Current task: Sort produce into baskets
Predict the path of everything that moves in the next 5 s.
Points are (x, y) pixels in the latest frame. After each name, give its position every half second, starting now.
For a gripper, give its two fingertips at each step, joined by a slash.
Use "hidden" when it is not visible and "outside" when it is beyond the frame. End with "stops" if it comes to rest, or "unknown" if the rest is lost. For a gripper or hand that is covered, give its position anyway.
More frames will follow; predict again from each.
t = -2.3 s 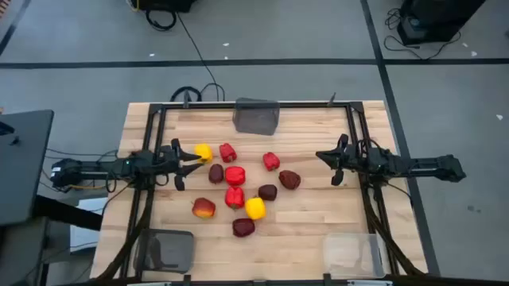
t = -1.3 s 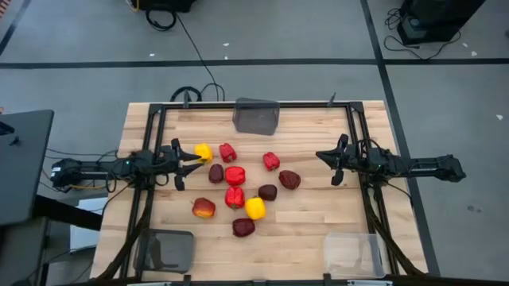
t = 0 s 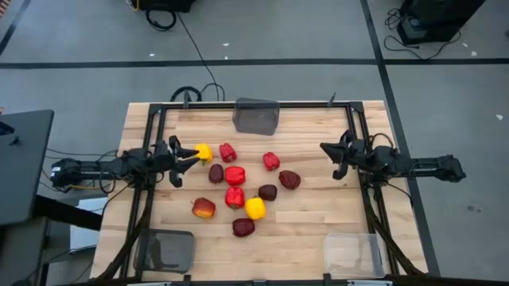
small yellow bell pepper: (204, 153) (204, 153) (204, 153) (204, 153) (202, 151) (219, 136) (249, 115) (250, 112) (244, 112) (240, 111) (238, 111)
robot's left gripper: (200, 152)/(201, 158) (198, 141)/(202, 145) (198, 144)/(205, 151) (199, 144)/(208, 159) (199, 146)/(206, 158) (214, 126)/(222, 137) (251, 107)/(259, 119) (241, 107)/(250, 118) (236, 98)/(249, 109) (246, 103)/(255, 118) (258, 173)/(256, 193)
robot's right gripper: (320, 145)/(320, 144) (317, 140)/(320, 136) (308, 149)/(317, 140) (303, 158)/(310, 148) (303, 156)/(311, 148) (303, 152)/(312, 144) (300, 154)/(308, 143) (299, 159)/(307, 151) stops

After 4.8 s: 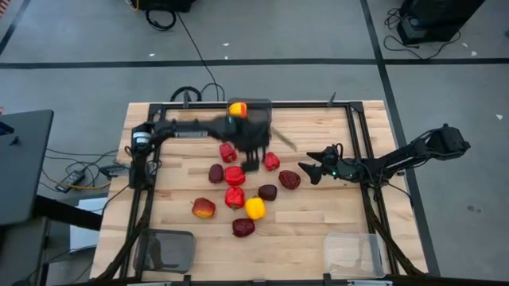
yellow bell pepper: (255, 208) (255, 208) (255, 208) hidden (262, 167) (256, 108) (256, 109) (256, 109) (256, 109) (255, 111) (256, 113)
small dark purple pepper: (268, 192) (268, 192) (268, 192) (270, 190) (275, 184) stops
robot's left gripper: (254, 146)/(255, 165) (260, 193)/(259, 214) (257, 197)/(259, 219) (255, 197)/(258, 215) (263, 154)/(267, 172) (252, 99)/(260, 112) (251, 103)/(259, 117) (248, 101)/(257, 114) (251, 98)/(260, 111) (248, 105)/(259, 117) (253, 93)/(265, 106)

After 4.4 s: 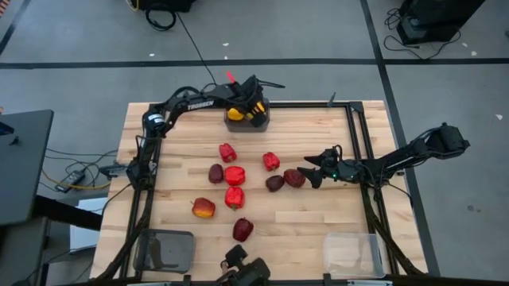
small red bell pepper: (271, 161) (271, 161) (271, 161) (271, 161) (271, 161) (271, 161) (271, 161) (269, 159) (268, 154) (272, 153) (297, 178)
robot's left gripper: (249, 104)/(260, 117) (252, 93)/(264, 107) (250, 105)/(259, 122) (245, 119)/(255, 138) (222, 155)/(228, 175) (219, 163)/(225, 181) (221, 157)/(227, 174) (214, 158)/(220, 175) (219, 157)/(226, 174) (220, 157)/(227, 174) (224, 157)/(231, 174)
robot's right gripper: (297, 168)/(304, 158) (297, 168)/(304, 158) (298, 170)/(304, 160) (298, 178)/(302, 166) (299, 177)/(303, 164) (288, 186)/(294, 169) (265, 168)/(276, 152) (267, 170)/(278, 157) (265, 159)/(274, 150) (269, 155)/(273, 151) (299, 182)/(303, 176)

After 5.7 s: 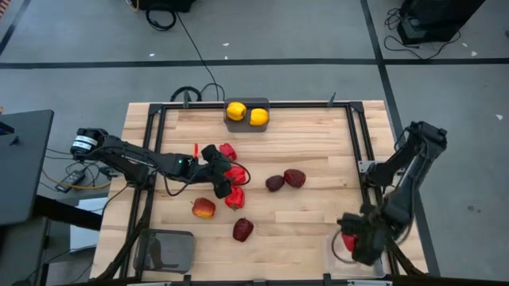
small red bell pepper: (351, 240) (335, 250) (334, 254) stops
large red bell pepper: (235, 176) (235, 176) (235, 175) (241, 170) (265, 174) (305, 201) (328, 222) (341, 234) (348, 246) (355, 245) (355, 245)
robot's left gripper: (230, 160)/(237, 177) (230, 160)/(237, 177) (232, 162)/(235, 180) (237, 165)/(238, 182) (266, 163)/(268, 180) (308, 193)/(306, 212) (331, 214)/(326, 234) (340, 229)/(332, 249) (340, 221)/(333, 244) (325, 192)/(323, 215) (287, 164)/(289, 185)
robot's right gripper: (359, 247)/(360, 238) (362, 255)/(365, 244) (347, 242)/(349, 232) (342, 241)/(344, 230) (342, 236)/(344, 225) (342, 191)/(346, 184) (341, 187)/(345, 179) (341, 186)/(345, 178) (341, 186)/(345, 178) (338, 188)/(342, 180) (338, 194)/(342, 186)

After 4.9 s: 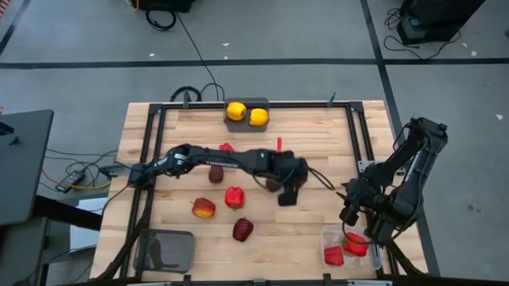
slim red bell pepper: (227, 153) (227, 153) (227, 153) (234, 154) (244, 156) (254, 159) (284, 194) (313, 216) (327, 225) (333, 232) (333, 239)
robot's left gripper: (295, 171)/(296, 192) (255, 138)/(260, 159) (234, 137)/(241, 155) (220, 139)/(229, 154) (222, 146)/(229, 158) (256, 154)/(260, 168) (291, 186)/(291, 203) (321, 208)/(318, 228) (337, 218)/(333, 238) (341, 221)/(335, 244) (338, 215)/(332, 238)
robot's right gripper: (337, 193)/(342, 185) (340, 199)/(345, 192) (338, 206)/(344, 198) (333, 201)/(342, 191) (331, 198)/(343, 187) (329, 193)/(339, 183) (330, 186)/(339, 177) (328, 185)/(337, 176) (328, 180)/(337, 171) stops

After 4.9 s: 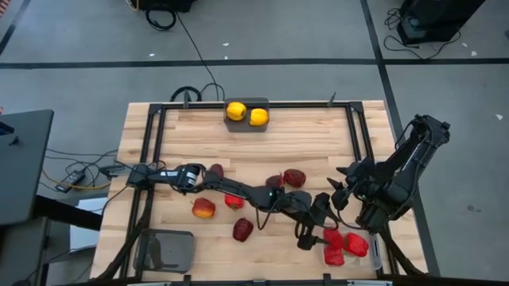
small red bell pepper: (334, 256) (334, 256) (337, 260) (338, 261) (331, 263) (324, 264) stops
large red bell pepper: (355, 245) (355, 245) hidden hidden hidden (346, 252) stops
slim red bell pepper: (333, 239) (333, 238) hidden (345, 243) (337, 244) (328, 244) stops
red bell pepper with green stem: (235, 198) (235, 198) (235, 198) (235, 198) (235, 198) (235, 198) (235, 198) (235, 198) (235, 197) (238, 194) (246, 188)
clear plastic basket: (351, 248) (351, 248) (353, 252) (354, 254) (348, 255) (340, 254) stops
robot's left gripper: (340, 221)/(332, 244) (318, 192)/(316, 213) (276, 139)/(283, 159) (225, 122)/(237, 140) (208, 134)/(220, 151) (209, 135)/(220, 151) (208, 149)/(217, 166) (206, 173)/(213, 188) (213, 184)/(217, 198) (226, 188)/(229, 201) (236, 190)/(238, 203)
robot's right gripper: (328, 179)/(337, 169) (329, 209)/(335, 198) (332, 237)/(334, 232) (333, 237)/(334, 233) (352, 248)/(353, 245) (349, 247)/(349, 245) (313, 214)/(314, 210) (268, 207)/(269, 191) (243, 206)/(243, 184) (237, 204)/(238, 183) (242, 195)/(246, 176)

